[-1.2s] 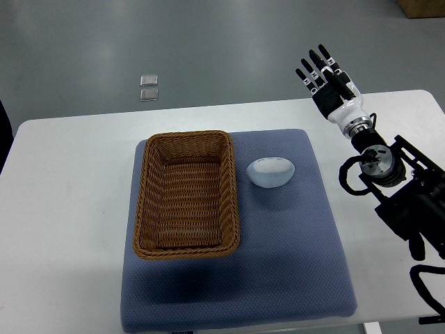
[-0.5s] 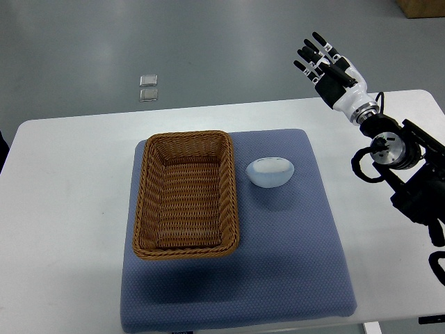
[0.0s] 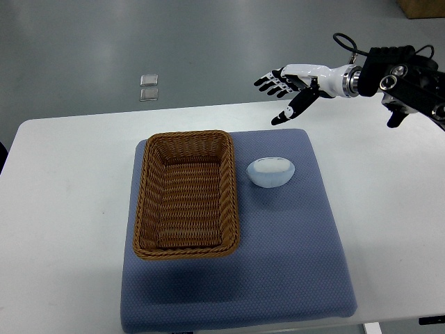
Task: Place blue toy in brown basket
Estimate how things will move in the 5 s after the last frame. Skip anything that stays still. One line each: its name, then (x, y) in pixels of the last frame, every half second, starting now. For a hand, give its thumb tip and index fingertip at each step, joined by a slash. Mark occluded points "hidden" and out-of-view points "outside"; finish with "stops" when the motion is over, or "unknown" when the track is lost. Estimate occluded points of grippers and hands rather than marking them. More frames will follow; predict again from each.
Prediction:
pale blue plush toy: (270, 173) (270, 173) (270, 173) (271, 173) (268, 147) (235, 146) (186, 168) (192, 181) (196, 185) stops
five-fingered robot hand: (273, 122)/(255, 84) (285, 164)/(257, 133) (282, 181)/(256, 150) (276, 185)/(261, 156) (271, 157)/(261, 129) (239, 153)/(230, 127) (190, 175)/(178, 148) (196, 192)/(183, 164) (199, 194)/(177, 166) (189, 183)/(164, 155) (202, 107)/(191, 71)

